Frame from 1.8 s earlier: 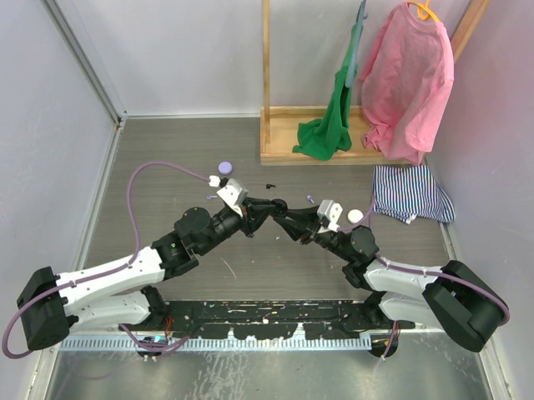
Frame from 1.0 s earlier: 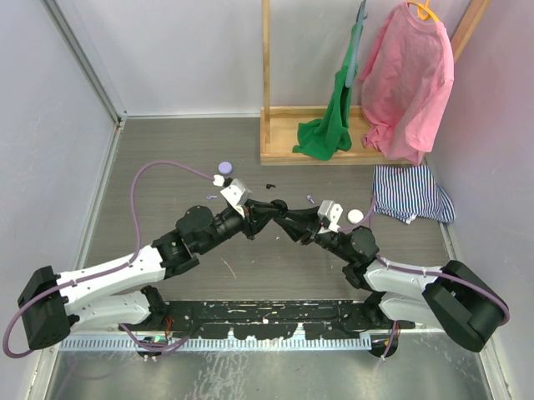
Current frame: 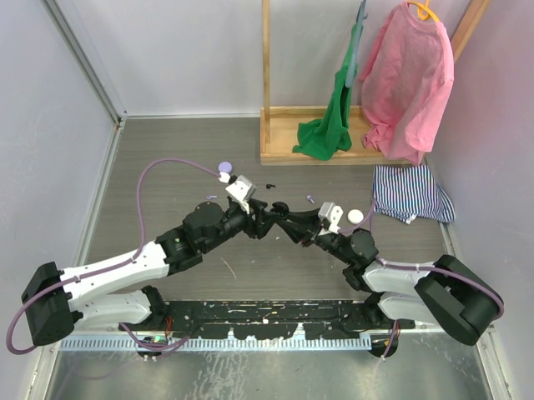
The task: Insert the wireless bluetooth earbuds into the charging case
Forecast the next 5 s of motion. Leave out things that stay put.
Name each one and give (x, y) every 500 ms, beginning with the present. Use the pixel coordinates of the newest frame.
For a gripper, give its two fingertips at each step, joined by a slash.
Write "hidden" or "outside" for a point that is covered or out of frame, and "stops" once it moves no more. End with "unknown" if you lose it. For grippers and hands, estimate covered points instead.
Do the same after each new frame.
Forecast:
black charging case: (280, 209) (282, 210) (283, 210) (283, 210) (284, 210) (290, 205) stops
black earbud: (270, 186) (270, 186) (270, 186) (270, 186) (270, 186) (270, 186) (270, 186) hidden hidden (252, 212) (248, 219)
robot's left gripper: (267, 204)/(280, 214) (260, 201)/(278, 212) (263, 206)/(280, 216) (258, 202)/(274, 210) (249, 198)/(267, 205) (243, 197)/(263, 200) (253, 186)/(270, 188) (261, 181)/(272, 182) (263, 183)/(268, 184) (254, 198)/(257, 199) (242, 219)/(246, 221)
robot's right gripper: (276, 218)/(280, 212) (278, 219)/(282, 213) (279, 219)/(283, 213) (279, 219)/(283, 213) (280, 218)/(284, 212) (286, 212)/(291, 207) (288, 211)/(294, 206) (288, 212)/(293, 207) stops

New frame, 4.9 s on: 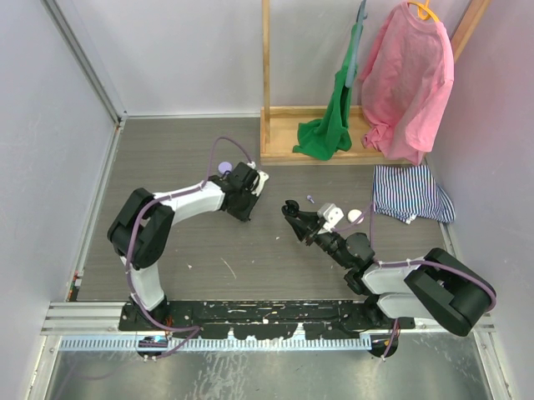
black earbud: (248, 219) hidden (245, 223) hidden hidden hidden hidden hidden (236, 220) stops
robot's left gripper: (243, 217)/(246, 219) (235, 218)/(246, 225) (233, 215)/(251, 216) (235, 219)/(252, 221) (228, 223)/(240, 224) (231, 218)/(241, 219) (230, 222)/(240, 223) (227, 221)/(236, 222) (236, 213)/(241, 214) (236, 216)/(242, 218) (238, 217)/(242, 218)

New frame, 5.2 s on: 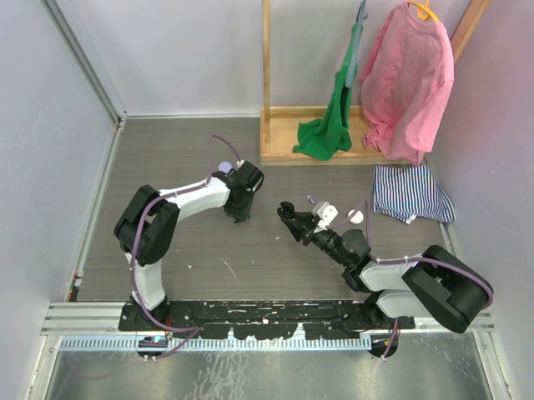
black charging case: (285, 210) (284, 210) (283, 211) (282, 212) (281, 212) (280, 212) (280, 212) (280, 212) (280, 212) (275, 211) (273, 210)
black earbud: (237, 221) (235, 227) (233, 232) (234, 232) (234, 232) (234, 232) (234, 232) (234, 233) (234, 223) hidden hidden
robot's left gripper: (238, 217)/(241, 218) (235, 221)/(239, 221) (230, 230)/(238, 229) (226, 220)/(240, 222) (227, 223)/(239, 229) (233, 225)/(239, 230) (234, 228)/(239, 232) (233, 229)/(237, 231) (232, 215)/(236, 216) (238, 205)/(242, 206) (252, 198)/(256, 200)
robot's right gripper: (283, 217)/(287, 212) (281, 217)/(286, 212) (280, 218)/(285, 213) (279, 219)/(283, 213) (278, 219)/(282, 214) (278, 220)/(282, 214) (278, 220)/(282, 215) (278, 220)/(282, 215) (277, 220)/(282, 214) (273, 218)/(277, 213) (268, 215)/(271, 209)

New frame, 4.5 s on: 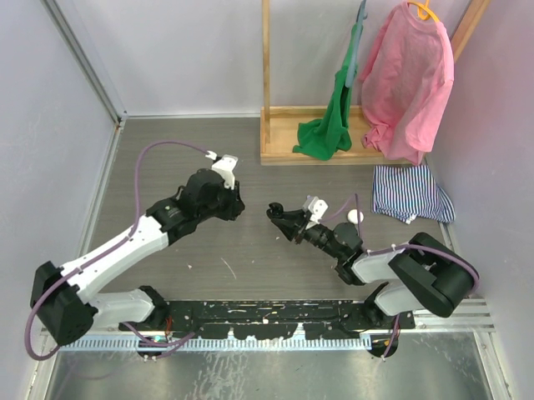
robot's left gripper: (239, 204)/(243, 205) (252, 199)/(256, 200) (267, 200)/(271, 202) (267, 201)/(271, 203) (266, 202)/(270, 204) (265, 204)/(269, 205) (264, 206)/(269, 208) (261, 207)/(271, 210) (264, 208)/(279, 215) (266, 209)/(281, 217) (272, 214)/(285, 222)

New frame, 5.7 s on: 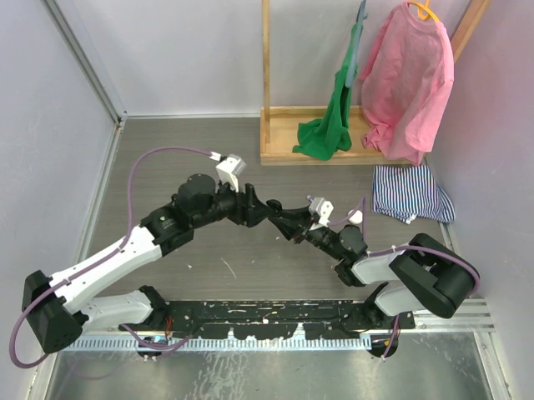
black charging case: (274, 208) (268, 215) (265, 220) (264, 221) (262, 223) (272, 218) (309, 202) (344, 196) (349, 195) stops
robot's left gripper: (257, 203)/(272, 210) (253, 201)/(265, 206) (265, 210)/(273, 212) (266, 210)/(272, 212) (262, 209)/(269, 213) (214, 207)/(236, 212) (167, 206)/(200, 213) (156, 211)/(189, 216) (152, 211)/(186, 215) (151, 210)/(185, 213) (156, 211)/(189, 215)
robot's right gripper: (270, 215)/(274, 210) (265, 222)/(268, 216) (262, 224)/(265, 217) (262, 224)/(265, 218) (262, 227)/(264, 221) (272, 223)/(276, 218) (307, 206)/(313, 205) (342, 197)/(347, 200) (348, 190)/(353, 194) (347, 190)/(359, 202) (344, 187)/(363, 199)

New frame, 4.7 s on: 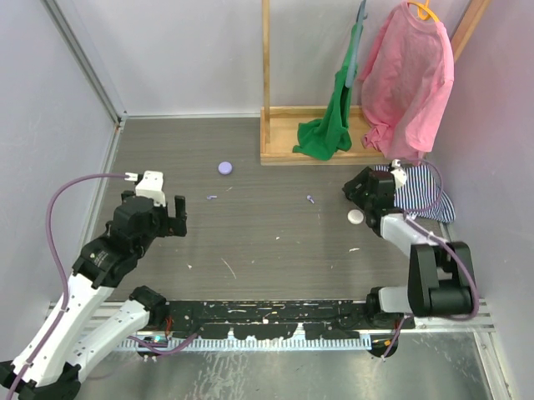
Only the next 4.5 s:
purple charging case: (224, 168) (224, 168) (224, 168) (224, 168) (224, 168) (224, 168) (226, 175) hidden hidden (240, 244)
robot's left gripper: (152, 210)/(186, 213) (165, 212)/(197, 215) (190, 203)/(220, 203) (203, 175)/(230, 175) (209, 162)/(229, 166) (220, 165)/(233, 169) (223, 169)/(234, 173) (230, 187)/(241, 191) (239, 218)/(252, 222) (234, 239)/(248, 242)
robot's right gripper: (348, 185)/(363, 199) (336, 195)/(357, 204) (322, 204)/(342, 207) (311, 208)/(330, 205) (309, 209)/(329, 204) (309, 209)/(330, 205) (309, 210)/(330, 206) (306, 211)/(326, 207) (303, 215)/(321, 211) (301, 221)/(320, 217)

